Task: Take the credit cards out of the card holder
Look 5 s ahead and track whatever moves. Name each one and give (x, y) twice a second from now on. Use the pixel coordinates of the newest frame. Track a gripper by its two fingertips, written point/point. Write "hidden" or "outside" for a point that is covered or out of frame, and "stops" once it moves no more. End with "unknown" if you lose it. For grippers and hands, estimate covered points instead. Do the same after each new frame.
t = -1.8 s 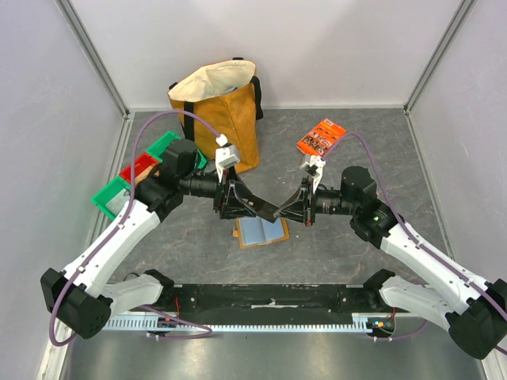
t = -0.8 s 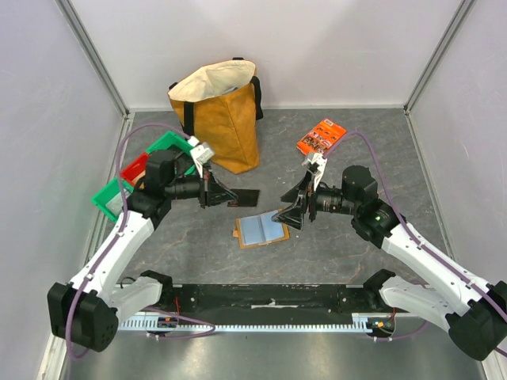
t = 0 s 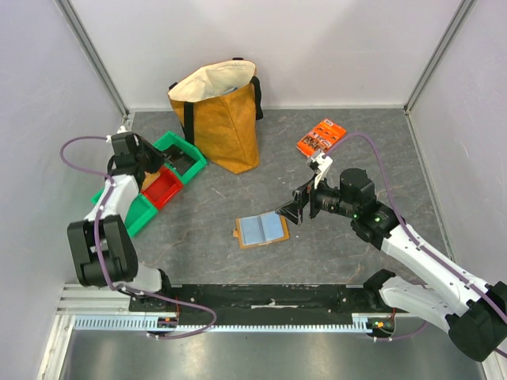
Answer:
robot's left gripper: (169, 155)/(169, 155) (174, 152)/(174, 152) (179, 150)/(180, 149) (180, 153)/(180, 153) (180, 156)/(182, 153) (166, 152)/(177, 141) (200, 167)/(215, 161) (222, 225)/(236, 222) (232, 234)/(233, 234) stops
robot's right gripper: (277, 209)/(291, 193) (277, 209)/(293, 193) (278, 209)/(294, 193) (280, 209)/(295, 194) (280, 209)/(296, 194) (282, 210)/(299, 195) (271, 222)/(288, 207) (252, 233)/(271, 217) (247, 235)/(265, 220) stops

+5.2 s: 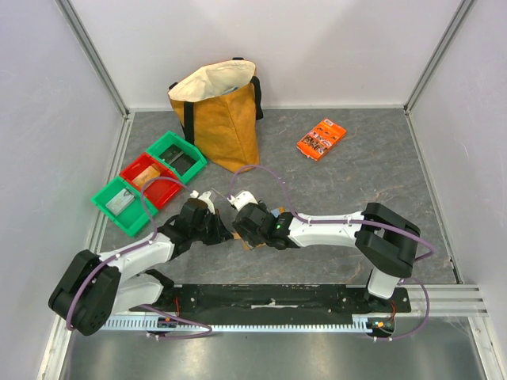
robot's right gripper: (249, 236)/(264, 224) (250, 237)/(264, 225) (258, 229)/(270, 219) (269, 216)/(285, 208) (246, 229)/(264, 214) (247, 238)/(262, 224) (248, 237)/(262, 224) (247, 235)/(261, 221) (249, 236)/(261, 224) (256, 226)/(268, 216) (269, 220)/(277, 214)

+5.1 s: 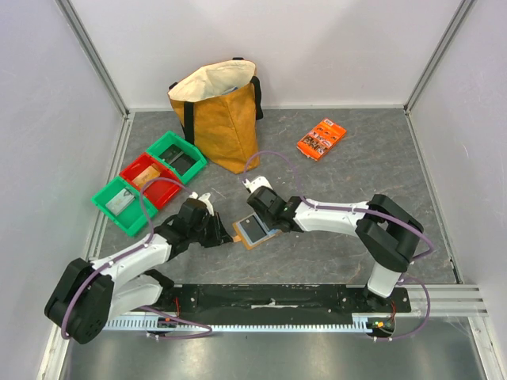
robot's left gripper: (229, 240)/(232, 239) (244, 207)/(247, 207) (255, 227)/(255, 227) (253, 228)/(253, 228) (248, 230)/(248, 230) (248, 230)/(248, 230) (247, 231)/(247, 231) (242, 233)/(242, 233) (243, 234)/(243, 234) stops
robot's right gripper: (269, 220)/(278, 214) (269, 222)/(278, 217) (271, 215)/(279, 211) (260, 210)/(264, 208) (262, 219)/(265, 217) (258, 224)/(260, 223) (259, 227)/(259, 227) (260, 231)/(260, 231) (260, 231)/(260, 231) (260, 231)/(260, 231) (267, 230)/(267, 230)

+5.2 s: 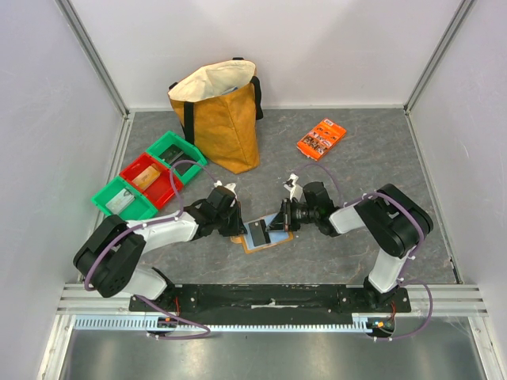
tan card holder with blue sleeves: (265, 232) (265, 232) (267, 231) (273, 230) (273, 230) (274, 230) (276, 230) stops
black credit card: (259, 233) (258, 233) (262, 230) (268, 230) (269, 230) (270, 230) (271, 229) (273, 229) (273, 229) (273, 229) (280, 226)
robot's left gripper: (246, 232)/(246, 232) (246, 232)/(246, 232) (247, 232)/(247, 232) (247, 233)/(249, 233) (263, 227)/(263, 227) (261, 230)/(261, 230) (259, 229)/(259, 229) (266, 221)/(266, 221) (265, 226)/(265, 226) stops
robot's right gripper: (266, 230)/(267, 230) (263, 229)/(264, 229) (268, 226)/(268, 226) (275, 225)/(275, 225) (275, 225)/(275, 225) (275, 225)/(275, 225) (280, 224)/(280, 224) (280, 224)/(281, 224) (279, 224)/(281, 224) (279, 224)/(279, 224) (286, 221)/(286, 221)

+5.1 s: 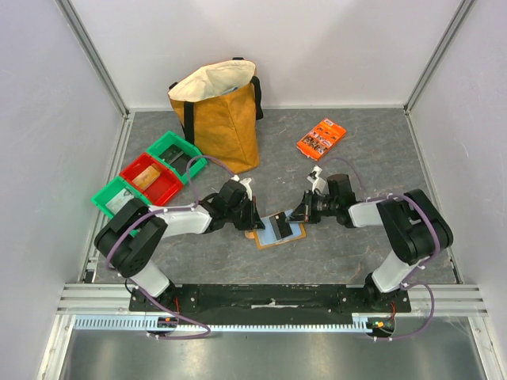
black credit card: (280, 226) (290, 218) (290, 209) (286, 217) (284, 222) (284, 222) (278, 215) (232, 181) (175, 156) stops
robot's left gripper: (264, 227)/(264, 227) (254, 217)/(268, 219) (274, 195)/(281, 212) (282, 203)/(280, 221) (277, 198)/(276, 217) (280, 210)/(278, 222) (274, 213)/(274, 213) (219, 179)/(219, 179) (170, 158)/(170, 158) (174, 152)/(174, 152) (179, 157)/(181, 154)
robot's right gripper: (287, 220)/(287, 220) (295, 212)/(295, 212) (296, 204)/(296, 204) (289, 213)/(289, 213) (288, 216)/(288, 216) (288, 216)/(288, 216) (287, 214)/(289, 211) (289, 207)/(303, 194) (290, 206)/(305, 193) stops

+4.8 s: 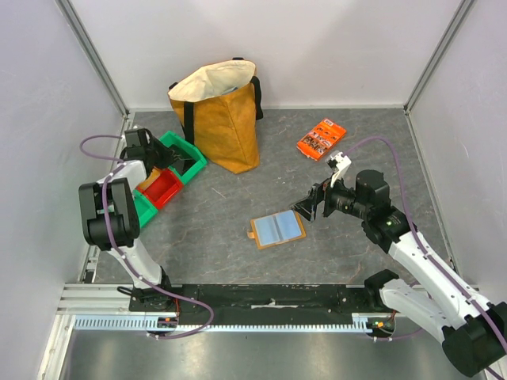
robot's left gripper: (179, 155)/(179, 155) (175, 158)/(182, 150) (183, 151)/(198, 142) (233, 226)/(249, 225) (245, 235)/(252, 235) (245, 241)/(245, 241) (244, 243)/(244, 243) stops
robot's right gripper: (291, 205)/(307, 193) (292, 205)/(309, 193) (290, 208)/(309, 199) (272, 228)/(292, 216) (261, 235)/(280, 222) (262, 237)/(282, 224) (260, 240)/(279, 228) (262, 240)/(280, 229) (261, 243)/(279, 231) (269, 236)/(279, 230) (293, 218)/(306, 212)

